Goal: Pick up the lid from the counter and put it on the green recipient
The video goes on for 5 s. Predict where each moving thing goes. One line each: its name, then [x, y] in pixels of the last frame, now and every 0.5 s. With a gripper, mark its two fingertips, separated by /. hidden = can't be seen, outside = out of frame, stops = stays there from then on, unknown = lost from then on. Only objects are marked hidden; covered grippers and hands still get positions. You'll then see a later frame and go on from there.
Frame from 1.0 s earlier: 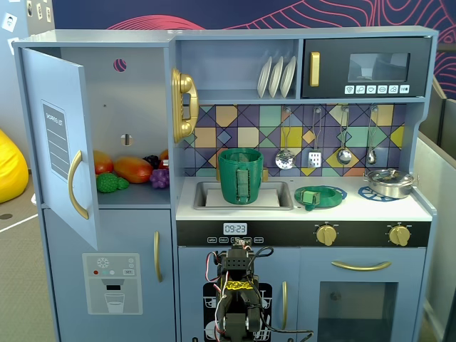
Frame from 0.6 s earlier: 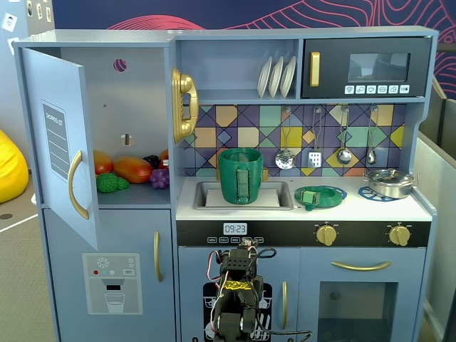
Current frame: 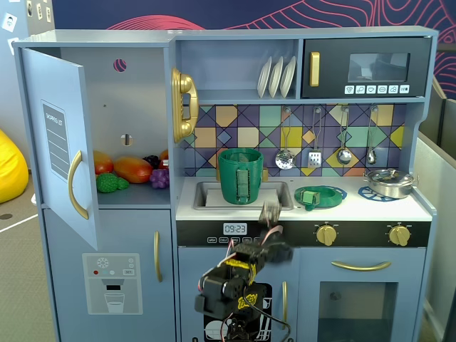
green lid: [318, 197] [318, 197] [318, 197] [318, 197] [318, 197] [320, 197] [323, 172] [286, 135] [271, 141] [256, 147] [241, 152]
black robot gripper: [279, 237]/[288, 241] [290, 213]/[307, 215] [302, 198]/[322, 201] [308, 194]/[326, 197] [310, 193]/[326, 195] [311, 195]/[321, 197] [313, 172]/[324, 174] [279, 138]/[292, 139] [265, 143]/[278, 143] [251, 147]/[265, 147] [237, 151]/[251, 151]

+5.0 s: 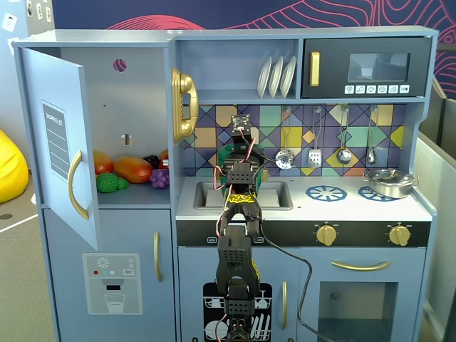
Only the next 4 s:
black robot gripper: [237, 151]/[251, 151] [237, 153]/[250, 153] [235, 153]/[254, 153] [235, 153]/[258, 153] [238, 176]/[255, 176] [241, 218]/[248, 218] [241, 242]/[246, 242] stops

